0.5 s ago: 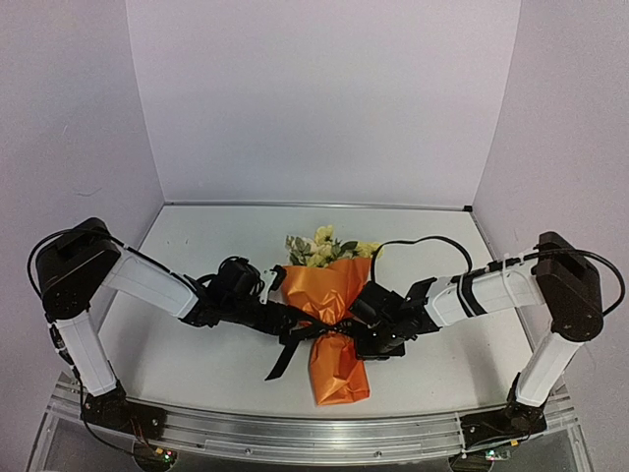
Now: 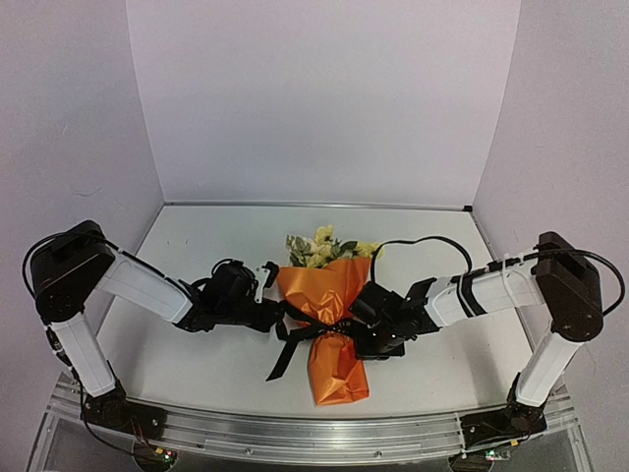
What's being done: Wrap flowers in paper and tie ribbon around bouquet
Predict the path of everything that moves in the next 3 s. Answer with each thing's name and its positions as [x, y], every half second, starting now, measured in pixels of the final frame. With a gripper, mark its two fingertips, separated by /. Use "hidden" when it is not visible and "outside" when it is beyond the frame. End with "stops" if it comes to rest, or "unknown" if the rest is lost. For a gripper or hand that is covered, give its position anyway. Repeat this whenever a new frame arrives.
left gripper: [283, 309]/[282, 315] [262, 305]/[261, 311] [242, 300]/[241, 308] [237, 302]/[236, 309] [236, 304]/[235, 311] [236, 277]/[235, 284] [237, 247]/[235, 253]
right gripper: [348, 325]/[350, 332] [354, 328]/[356, 336] [361, 331]/[363, 339] [363, 332]/[364, 340] [365, 332]/[366, 340] [373, 328]/[378, 338] [381, 322]/[390, 336]

